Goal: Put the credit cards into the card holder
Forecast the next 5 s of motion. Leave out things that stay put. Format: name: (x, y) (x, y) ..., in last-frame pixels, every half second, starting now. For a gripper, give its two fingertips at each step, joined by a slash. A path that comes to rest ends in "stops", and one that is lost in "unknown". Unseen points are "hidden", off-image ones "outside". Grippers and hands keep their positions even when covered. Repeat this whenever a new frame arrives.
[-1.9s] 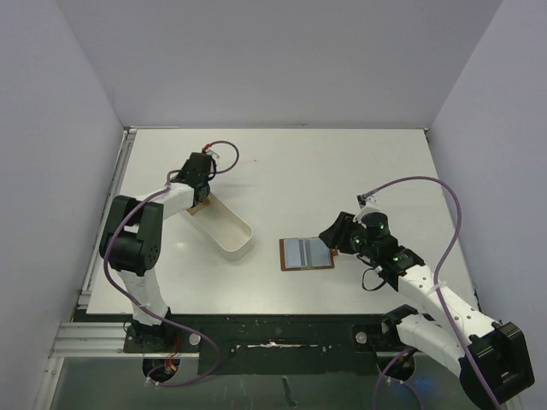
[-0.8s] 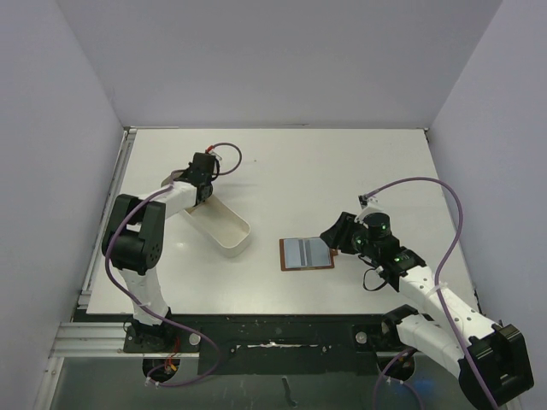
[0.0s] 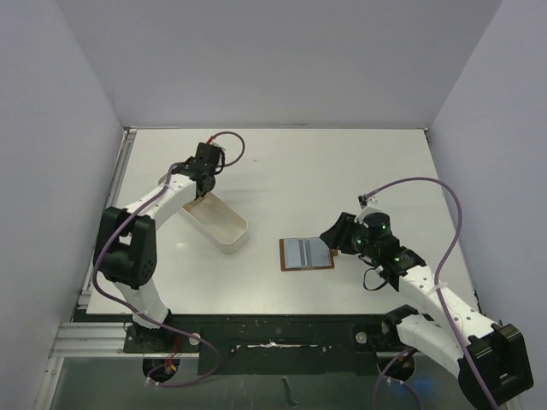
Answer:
gold credit card: (197, 199) (224, 192) (255, 195) (278, 215) (294, 232) (298, 242) (297, 248) (299, 250) stops
robot's left gripper: (186, 186)/(186, 186) (207, 179)/(207, 179) (248, 192)/(248, 192) (280, 214)/(280, 214) (290, 229)/(290, 229) (293, 240)/(293, 240) (294, 245)/(294, 245) (293, 247)/(293, 247) (296, 247)/(296, 247) (298, 248)/(298, 248) (295, 243)/(299, 243)
robot's right gripper: (322, 235)/(331, 237) (323, 243)/(333, 245) (324, 244)/(333, 247) (317, 250)/(324, 252) (314, 253)/(323, 256) (320, 253)/(328, 255) stops

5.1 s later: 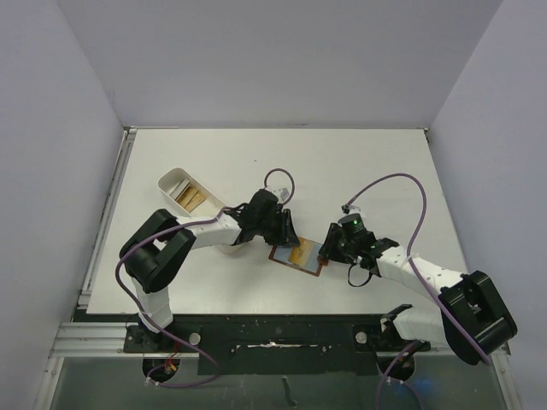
robot's left gripper: (294, 243)/(299, 243) (296, 247)/(300, 247) (303, 251)/(305, 251) (309, 253)/(312, 253) (282, 207)/(286, 208) (201, 175)/(210, 177) (178, 180)/(188, 184) (175, 187)/(185, 192) (175, 186)/(184, 191) (181, 179)/(194, 185) (181, 180)/(194, 186)
robot's right gripper: (320, 252)/(326, 254) (319, 252)/(325, 254) (319, 254)/(324, 256) (318, 254)/(323, 255) (319, 243)/(325, 244) (320, 241)/(326, 242) (320, 240)/(326, 241) (324, 238)/(330, 240) (327, 238)/(333, 239) (325, 240)/(331, 241) (296, 215)/(306, 221)

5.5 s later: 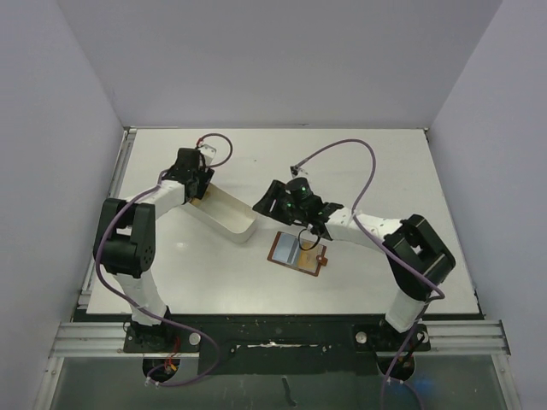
robot's left gripper: (179, 181)/(195, 188) (178, 183)/(193, 190) (173, 182)/(183, 187) (169, 180)/(180, 186) (163, 180)/(174, 186) (162, 180)/(173, 185) (160, 178)/(172, 184) (160, 176)/(171, 183) stops
robot's right gripper: (255, 207)/(267, 212) (249, 211)/(256, 214) stops

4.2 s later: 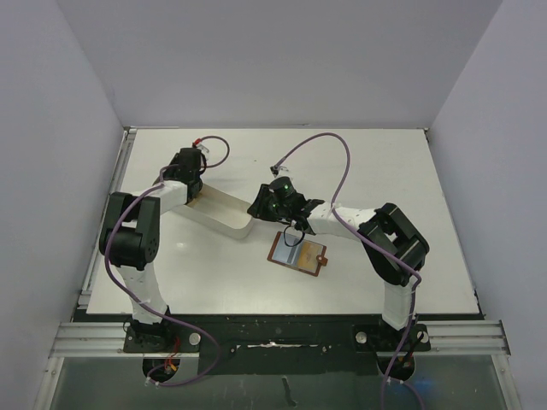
gold credit card: (189, 198) (188, 199) (188, 199) (188, 201) (187, 203) (186, 204) (186, 203) (186, 204) (184, 207) stops
robot's left gripper: (162, 176)/(168, 180) (163, 177)/(168, 180) (162, 176)/(168, 180) (159, 176)/(160, 177) (160, 180)/(167, 184) (159, 185)/(170, 191) (158, 185)/(169, 191) (163, 190)/(173, 194) (159, 194)/(170, 199) (158, 197)/(163, 199) (160, 197)/(162, 198)

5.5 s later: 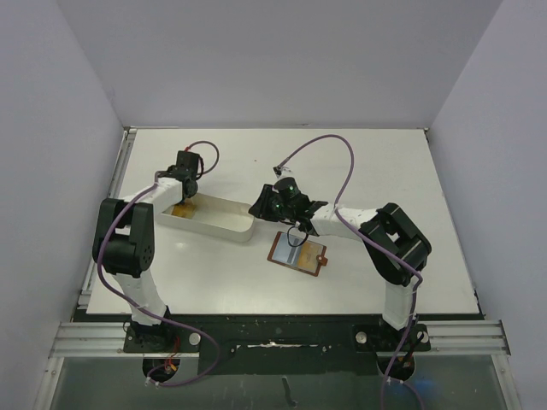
gold card with black stripe: hidden hidden hidden (173, 208) (172, 209) (174, 198) (179, 185) (223, 187) (242, 192) (244, 195) (245, 198)
robot's left gripper: (161, 198)/(163, 199) (159, 199)/(162, 200) (159, 199)/(161, 200) (160, 197)/(161, 197) (163, 200)/(163, 200) (165, 198)/(165, 198) (177, 177)/(177, 177) (217, 175)/(217, 175) (240, 186)/(240, 186) stops
robot's right gripper: (251, 211)/(254, 212) (251, 211)/(254, 212) (251, 211)/(254, 212) (251, 211)/(254, 212) (250, 212)/(253, 212) (250, 212)/(253, 213) (252, 210)/(255, 211) (264, 194)/(273, 195) (259, 191)/(263, 193) (254, 194)/(257, 195) (253, 194)/(256, 196)

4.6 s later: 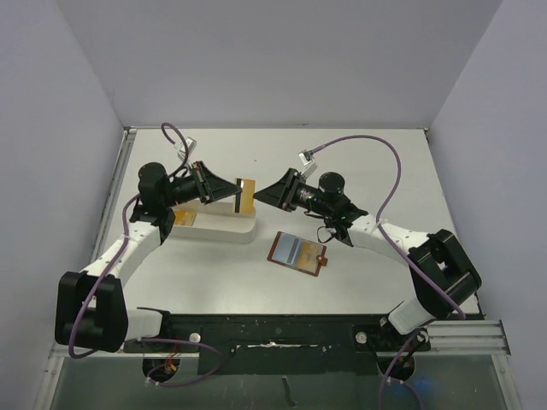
gold card with black stripe: (244, 196) (245, 198) (246, 201) (250, 204) (273, 216) (303, 240) (305, 252) stops
robot's left gripper: (242, 188)/(242, 188) (242, 189)/(242, 189) (243, 195)/(243, 195) (243, 195)/(243, 195) (253, 204)/(261, 204) (280, 235)/(280, 235) (276, 249)/(276, 249) (273, 256)/(273, 256) stops
robot's right gripper: (254, 195)/(256, 196) (253, 195)/(255, 196) (251, 196)/(252, 196) (251, 195)/(251, 195) (277, 209)/(277, 209) (306, 233)/(306, 233) (308, 248)/(308, 248) (307, 246)/(307, 246) (308, 249)/(308, 249) stops

